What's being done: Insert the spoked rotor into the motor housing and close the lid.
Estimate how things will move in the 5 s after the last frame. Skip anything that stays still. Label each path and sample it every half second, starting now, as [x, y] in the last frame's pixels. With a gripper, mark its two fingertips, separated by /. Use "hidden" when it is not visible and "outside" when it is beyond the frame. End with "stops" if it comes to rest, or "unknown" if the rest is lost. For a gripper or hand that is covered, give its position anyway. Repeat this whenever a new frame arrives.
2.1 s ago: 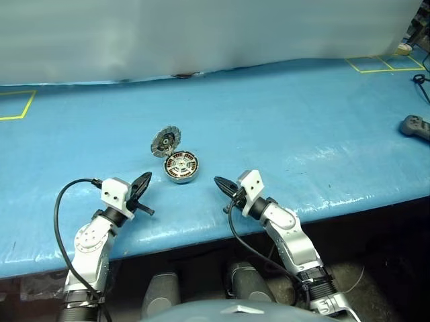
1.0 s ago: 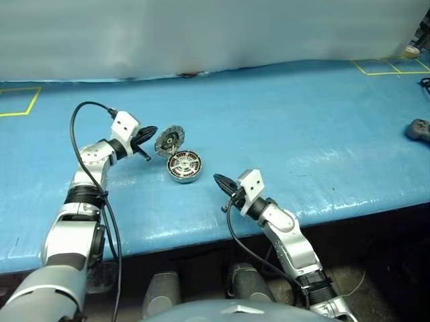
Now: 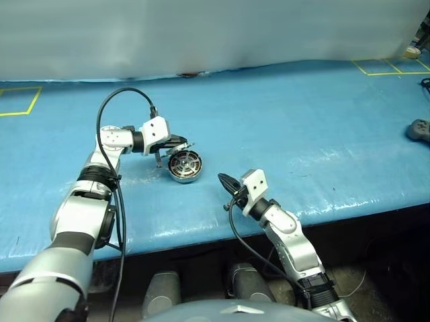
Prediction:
round silver motor lid: [178, 148] [183, 157] [185, 162] [185, 162] [185, 162] [185, 162] [184, 163] [183, 163] [181, 163] stops
left gripper: [186, 139]/[187, 141] [192, 146]/[193, 148] [196, 150]/[197, 152] [194, 152]/[195, 154] [192, 154]/[193, 157] [191, 156]/[192, 159] [194, 155]/[194, 157] [183, 155]/[185, 157] [170, 165]/[171, 167] [156, 174]/[158, 176] [156, 176]/[158, 177]
right gripper: [218, 175]/[219, 173] [218, 173]/[220, 171] [218, 172]/[220, 170] [217, 170]/[219, 168] [215, 168]/[217, 166] [214, 165]/[216, 164] [214, 161]/[215, 159] [201, 159]/[202, 157] [183, 164]/[185, 162] [166, 168]/[167, 166] [169, 168]/[170, 166]

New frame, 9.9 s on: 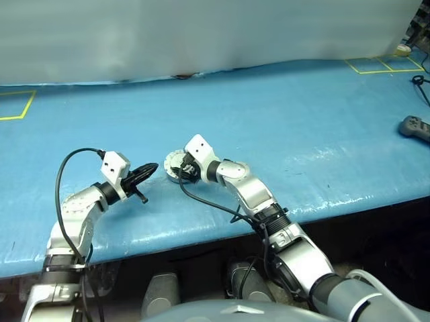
left gripper: [157, 163]/[159, 165] [167, 156]/[167, 158] [169, 161]/[170, 163] [172, 161]/[173, 163] stops
right gripper: [171, 168]/[172, 166] [171, 169]/[172, 167] [171, 169]/[173, 167] [173, 169]/[175, 167] [173, 171]/[175, 169] [185, 172]/[187, 170] [191, 170]/[192, 168] [200, 169]/[201, 172] [198, 164]/[203, 173] [196, 159]/[205, 174] [189, 163]/[197, 176]

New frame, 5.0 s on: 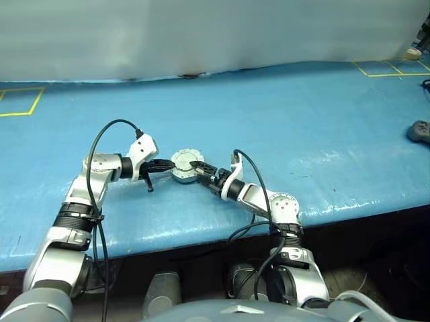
left gripper: [175, 163]/[175, 165] [173, 164]/[173, 166] [173, 164]/[173, 166] [171, 164]/[171, 166] [175, 162]/[175, 164] [175, 161]/[175, 163] [172, 161]/[173, 163] [172, 161]/[173, 163] [171, 161]/[172, 163] [164, 154]/[164, 156] [146, 139]/[146, 142]
right gripper: [189, 163]/[197, 176] [193, 166]/[196, 174] [192, 166]/[196, 174] [189, 166]/[193, 174] [191, 161]/[200, 175] [190, 160]/[199, 174] [194, 164]/[197, 172] [193, 168]/[197, 176] [193, 169]/[196, 176] [194, 168]/[197, 175] [200, 165]/[202, 172]

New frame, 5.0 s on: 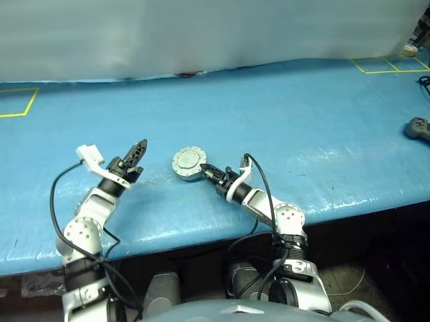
round silver motor housing: [189, 164] [194, 160] [191, 149] [175, 148] [162, 151] [159, 160] [157, 164] [155, 168] [149, 163] [141, 150] [136, 141]
round silver motor lid: [189, 161] [193, 158] [191, 147] [174, 146] [161, 149] [159, 158] [156, 163] [154, 167] [148, 161] [140, 148] [136, 138]
left gripper: [146, 139]/[146, 142] [148, 168]/[149, 170] [159, 162]/[162, 168] [157, 158]/[169, 173] [157, 154]/[169, 168] [151, 148]/[162, 164] [151, 150]/[159, 164] [151, 153]/[157, 164] [145, 147]/[150, 158] [137, 136]/[141, 147] [133, 127]/[136, 138]
right gripper: [200, 165]/[202, 172] [204, 162]/[206, 169] [202, 152]/[204, 159] [187, 149]/[189, 158] [176, 152]/[179, 161] [174, 161]/[177, 169] [172, 166]/[175, 173] [169, 170]/[172, 178] [173, 177]/[182, 178] [182, 189]/[199, 174] [193, 194]/[214, 174]

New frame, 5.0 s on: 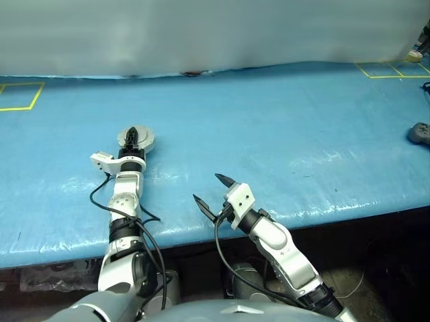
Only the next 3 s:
round silver motor housing: [136, 141] [144, 135] [138, 140] [131, 154] [136, 149] [140, 148] [140, 148]
round silver motor lid: [136, 138] [144, 131] [138, 136] [130, 152] [135, 146] [139, 144] [139, 144]
left gripper: [133, 127]/[136, 138] [141, 121]/[144, 133] [136, 120]/[138, 139] [128, 152]/[130, 164] [121, 184]/[146, 186] [130, 177]/[158, 186] [137, 178]/[165, 189]
right gripper: [193, 194]/[214, 174] [194, 199]/[216, 179] [190, 200]/[212, 180] [190, 201]/[211, 180] [202, 194]/[223, 176] [211, 191]/[232, 175] [210, 192]/[232, 176]

